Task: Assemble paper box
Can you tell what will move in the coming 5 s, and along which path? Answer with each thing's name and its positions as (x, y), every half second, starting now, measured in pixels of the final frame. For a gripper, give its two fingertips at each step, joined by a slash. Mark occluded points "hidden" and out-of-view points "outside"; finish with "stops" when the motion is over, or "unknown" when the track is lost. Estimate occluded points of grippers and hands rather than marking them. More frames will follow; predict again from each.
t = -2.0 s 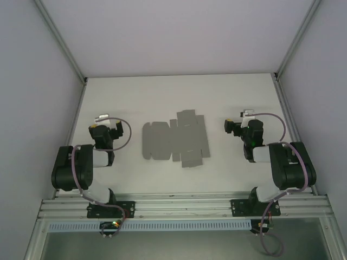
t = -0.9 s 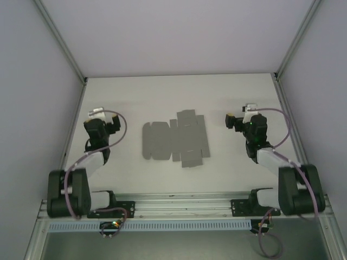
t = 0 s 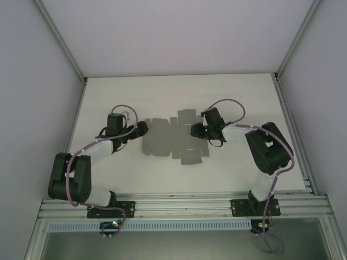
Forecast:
grey cardboard box: (176, 137) (175, 133) (168, 114) (169, 112) (167, 111) (166, 121) (168, 148) (166, 152) stops
robot's left gripper: (131, 131)/(146, 126) (151, 129)/(154, 127) (146, 110)/(146, 110) (139, 111)/(140, 111) (139, 112)/(139, 112) (131, 117)/(139, 115) (113, 130)/(131, 122) (144, 116)/(158, 112) (160, 124)/(168, 122) (166, 119)/(167, 119) (125, 129)/(140, 121)
robot's right gripper: (192, 131)/(199, 132) (191, 129)/(198, 130) (200, 120)/(212, 120) (201, 120)/(206, 119) (199, 120)/(200, 119) (194, 123)/(194, 123) (190, 135)/(190, 135) (184, 128)/(184, 128) (182, 129)/(182, 129) (182, 130)/(182, 130) (188, 129)/(188, 129)

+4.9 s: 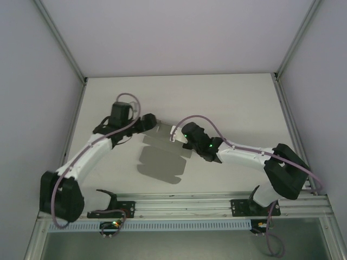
grey cardboard box: (165, 151) (164, 148) (163, 145) (164, 144) (167, 148) (172, 152) (175, 150) (178, 151) (182, 150) stops
robot's left gripper: (139, 125)/(155, 120) (127, 144)/(140, 136) (145, 137)/(154, 134) (152, 134)/(152, 134) (147, 136)/(152, 135) (115, 135)/(132, 128) (133, 125)/(143, 122) (153, 140)/(159, 141) (154, 138)/(161, 140) (157, 137)/(167, 141) (154, 137)/(164, 142)

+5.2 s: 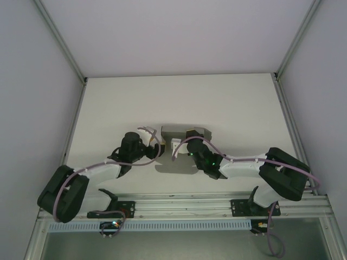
grey cardboard box: (182, 148) (181, 148) (179, 148) (178, 147) (176, 148) (175, 149) (177, 149) (177, 149) (175, 147) (173, 142) (172, 139)
robot's left gripper: (154, 137)/(165, 143) (158, 132)/(170, 139) (163, 130)/(172, 137) (164, 129)/(167, 131) (164, 127)/(164, 128) (166, 129)/(167, 130) (168, 130)/(169, 130) (167, 130)/(172, 133) (169, 128)/(169, 128) (157, 121)/(158, 121) (156, 123)/(157, 123)
robot's right gripper: (188, 130)/(188, 130) (188, 134)/(188, 134) (189, 134)/(189, 134) (187, 135)/(187, 135) (185, 143)/(187, 132) (182, 118)/(193, 107) (171, 126)/(178, 119) (170, 128)/(176, 121) (171, 127)/(177, 120) (192, 124)/(209, 116) (189, 127)/(205, 120)

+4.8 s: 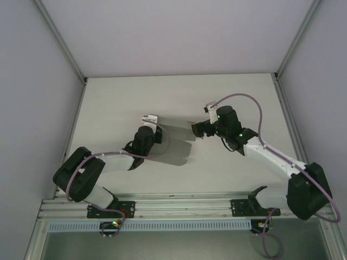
grey cardboard box: (171, 140) (173, 138) (174, 137) (175, 138) (174, 140) (173, 139) (171, 139) (168, 138) (166, 138) (163, 139) (166, 137)
robot's right gripper: (194, 123)/(211, 116) (179, 119)/(196, 114) (190, 124)/(209, 121) (204, 131)/(223, 128) (200, 136)/(218, 131) (186, 130)/(202, 124) (186, 131)/(203, 124) (215, 122)/(232, 120) (188, 128)/(194, 124) (178, 133)/(184, 127) (177, 133)/(182, 126)

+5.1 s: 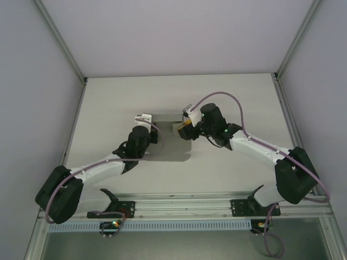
grey cardboard box: (167, 136) (170, 138) (171, 137) (171, 138) (174, 136) (181, 133) (186, 133) (184, 132) (183, 133) (185, 132) (188, 130)
robot's left gripper: (152, 122)/(153, 122) (155, 122)/(156, 122) (155, 121)/(156, 121) (155, 122)/(156, 122) (155, 122)/(156, 122) (165, 119)/(166, 119) (167, 119)/(168, 120) (164, 120)/(165, 120) (164, 120)/(165, 120) (165, 119)/(166, 119) (168, 119)/(169, 119)
robot's right gripper: (177, 129)/(183, 123) (179, 121)/(183, 119) (180, 120)/(184, 118) (181, 126)/(189, 121) (184, 127)/(189, 125) (197, 118)/(198, 118) (198, 118)/(199, 118) (191, 118)/(197, 117) (191, 119)/(199, 117) (193, 118)/(198, 116) (199, 112)/(201, 112)

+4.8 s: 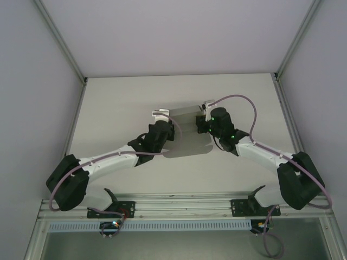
grey cardboard box: (187, 132) (190, 128) (187, 126) (185, 129) (182, 131) (174, 138) (168, 148) (171, 147) stops
robot's left gripper: (167, 120)/(168, 120) (172, 120)/(173, 120) (171, 120)/(172, 120) (168, 121)/(169, 121) (161, 119)/(162, 119) (160, 120)/(160, 121) (165, 137)/(166, 138) (170, 138)/(170, 139) (170, 136)/(170, 137) (170, 127)/(172, 137) (154, 104)/(170, 119)
robot's right gripper: (197, 115)/(198, 115) (204, 112)/(205, 112) (202, 108)/(203, 108) (198, 112)/(202, 112) (185, 121)/(199, 111) (204, 117)/(223, 111) (216, 126)/(235, 126) (217, 129)/(237, 129) (219, 131)/(239, 131) (218, 132)/(237, 131) (204, 135)/(221, 129)

